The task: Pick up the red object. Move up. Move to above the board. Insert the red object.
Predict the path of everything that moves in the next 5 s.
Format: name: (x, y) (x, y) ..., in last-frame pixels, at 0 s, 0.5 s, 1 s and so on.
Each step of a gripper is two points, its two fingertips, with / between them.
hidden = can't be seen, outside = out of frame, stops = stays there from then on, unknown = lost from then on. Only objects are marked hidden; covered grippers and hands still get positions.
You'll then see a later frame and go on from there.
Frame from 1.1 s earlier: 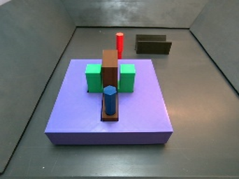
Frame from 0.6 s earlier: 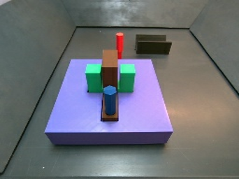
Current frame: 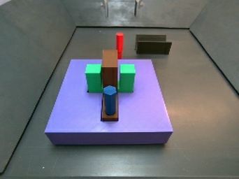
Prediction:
red cylindrical peg: (119, 47) (119, 47) (119, 47) (119, 47) (119, 47) (119, 47) (119, 47) (120, 47) (121, 46) (122, 40) (122, 19)
gripper: (135, 14)/(107, 15) (135, 20)/(108, 20) (138, 29)/(110, 30) (136, 34)/(109, 34) (135, 41)/(108, 42) (133, 47)/(107, 47) (125, 48)/(114, 48) (126, 47)/(114, 47) (127, 45)/(115, 45) (128, 42)/(117, 43) (129, 12)/(116, 12)

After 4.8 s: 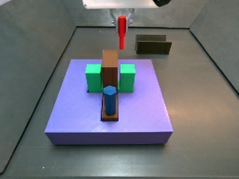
red cylindrical peg: (122, 31) (124, 1) hidden hidden hidden (115, 4) (117, 19) (116, 32) (113, 43) (113, 45) (110, 48)
gripper: (129, 30)/(116, 30) outside outside outside outside outside (129, 17)/(111, 16) (122, 32)/(105, 31) (121, 43)/(105, 43) (121, 45)/(106, 45) (117, 47)/(102, 47)

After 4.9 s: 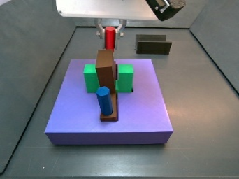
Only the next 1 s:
red cylindrical peg: (110, 47) (111, 51) (112, 54)
gripper: (117, 47)/(102, 47) (120, 51)/(105, 51) (120, 55)/(105, 55)

